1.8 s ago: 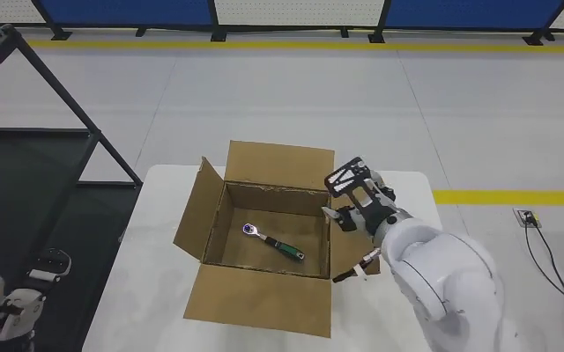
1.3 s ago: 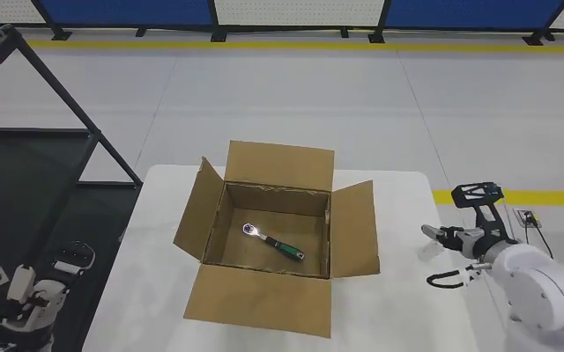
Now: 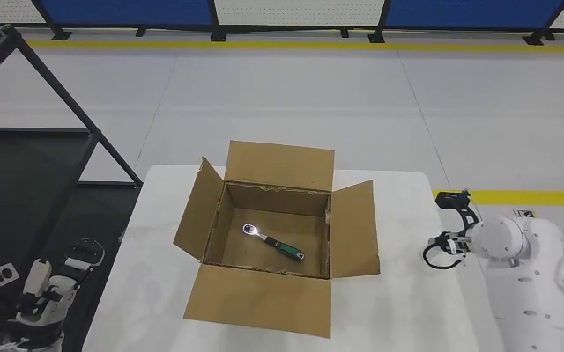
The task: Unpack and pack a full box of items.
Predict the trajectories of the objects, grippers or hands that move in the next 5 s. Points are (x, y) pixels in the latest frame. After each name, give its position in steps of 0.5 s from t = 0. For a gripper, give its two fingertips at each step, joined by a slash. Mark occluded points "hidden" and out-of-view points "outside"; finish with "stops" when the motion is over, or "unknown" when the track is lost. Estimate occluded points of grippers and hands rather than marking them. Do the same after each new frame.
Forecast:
small white bottle: (434, 246) (419, 215) hidden hidden hidden hidden hidden (284, 222) stops
robot's left gripper: (92, 241)/(38, 265) (87, 241)/(29, 267) (54, 251)/outside (41, 255)/outside (41, 257)/outside (42, 257)/outside (50, 255)/outside (82, 258)/(22, 289) (88, 258)/(31, 288) (84, 257)/(28, 284) (80, 259)/(24, 283)
robot's right gripper: (431, 242)/(446, 243) (419, 212)/(431, 209) (317, 204)/(327, 193) (279, 223)/(285, 214) (276, 227)/(282, 219) (270, 232)/(287, 209) (250, 226)/(276, 192) (253, 244)/(297, 196) (253, 244)/(297, 195) (236, 251)/(280, 193) (283, 237)/(344, 170)

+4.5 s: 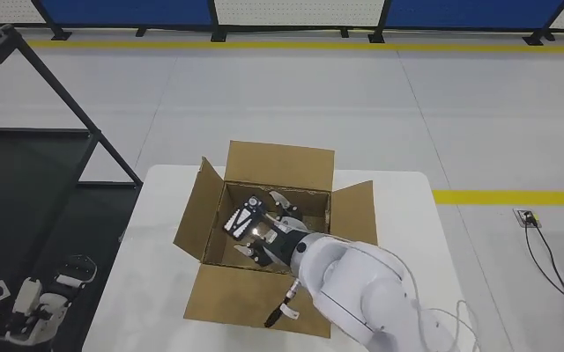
robot's left gripper: (84, 257)/(28, 284) (80, 259)/(24, 283) (85, 261)/(32, 287) (117, 239)/(89, 263) (135, 239)/(118, 260) (168, 226)/(165, 235) (195, 236)/(198, 254) (220, 237)/(221, 252) (228, 237)/(234, 249) (240, 236)/(252, 241) (241, 237)/(257, 237)
robot's right gripper: (236, 251)/(280, 193) (283, 237)/(344, 170) (286, 236)/(345, 170) (350, 194)/(385, 182) (370, 198)/(403, 195) (370, 205)/(398, 217) (336, 227)/(362, 227) (317, 220)/(340, 222) (290, 223)/(317, 225) (277, 226)/(307, 229) (273, 235)/(306, 232)

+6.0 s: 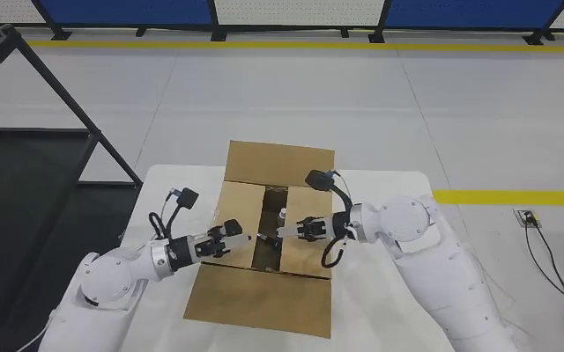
robot's left gripper: (239, 228)/(249, 238) (198, 241)/(188, 277) (199, 241)/(189, 277) (199, 241)/(189, 277) (167, 249)/(145, 288) (175, 286)/(164, 320) (168, 288)/(159, 306) (202, 302)/(197, 322) (204, 300)/(191, 322) (197, 292)/(179, 319) (185, 269)/(160, 291)
robot's right gripper: (277, 232)/(307, 228) (304, 221)/(323, 217) (304, 221)/(323, 217) (304, 221)/(323, 217) (303, 194)/(324, 185) (321, 156)/(342, 156) (320, 159)/(337, 162) (324, 150)/(342, 158) (321, 154)/(339, 166) (321, 150)/(328, 165) (316, 146)/(321, 157)

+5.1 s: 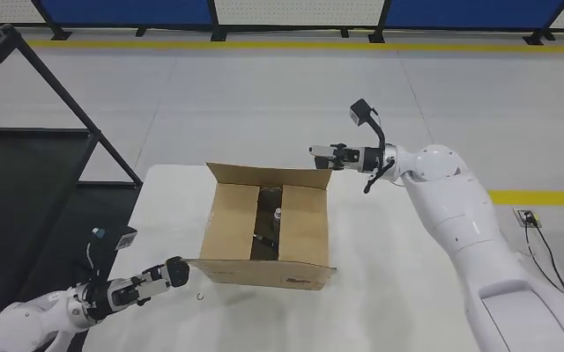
robot's left gripper: (188, 266)/(164, 286) (194, 243)/(176, 255) (195, 232)/(181, 239) (202, 211)/(197, 209) (211, 206)/(214, 204) (199, 200)/(189, 200) (125, 213)/(96, 211) (123, 221)/(86, 213) (121, 220)/(83, 212) (132, 227)/(102, 218) (174, 257)/(156, 235)
robot's right gripper: (311, 149)/(317, 158) (306, 159)/(313, 168) (297, 162)/(307, 175) (284, 176)/(301, 197) (283, 184)/(297, 211) (287, 197)/(298, 221) (299, 196)/(306, 220) (297, 201)/(305, 224) stops

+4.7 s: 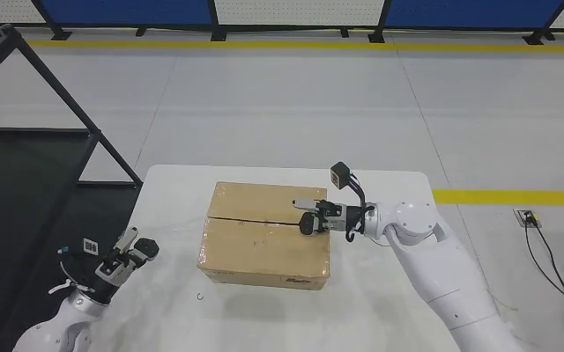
clear tape strip: (183, 229) (183, 229) (183, 229) (179, 227) (172, 222) (166, 218) (159, 213) (155, 204) (164, 200) (176, 198) (193, 198)
robot's left gripper: (153, 243)/(132, 229) (174, 257)/(156, 235) (176, 253)/(160, 228) (179, 237)/(158, 208) (173, 226)/(146, 199) (152, 210)/(112, 191) (132, 195)/(79, 185) (125, 180)/(62, 175) (139, 175)/(80, 171) (157, 167)/(104, 164) (200, 177)/(166, 172)
robot's right gripper: (294, 201)/(302, 223) (294, 201)/(302, 223) (294, 201)/(302, 223) (294, 201)/(302, 223) (294, 201)/(302, 223) (294, 201)/(302, 223) (294, 201)/(302, 223) (294, 201)/(302, 223) (309, 199)/(312, 225) stops

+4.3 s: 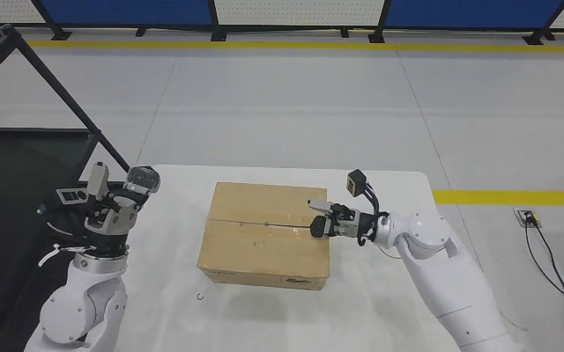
clear tape strip: (169, 198) (186, 198) (204, 199) (219, 200) (231, 204) (242, 208) (250, 208) (257, 214) (262, 223) (262, 229) (262, 233)
robot's left gripper: (151, 170)/(95, 166) (179, 171)/(135, 167) (225, 179)/(201, 173) (235, 180)/(217, 173) (261, 188)/(257, 182) (280, 196)/(286, 194) (292, 199)/(305, 200) (307, 203)/(325, 206) (311, 198)/(331, 202) (314, 194)/(334, 199) (249, 195)/(238, 226)
robot's right gripper: (310, 200)/(313, 227) (310, 200)/(313, 227) (317, 205)/(320, 230) (318, 200)/(319, 227) (318, 201)/(319, 229) (317, 203)/(318, 231) (324, 201)/(323, 229) (325, 206)/(323, 233) stops

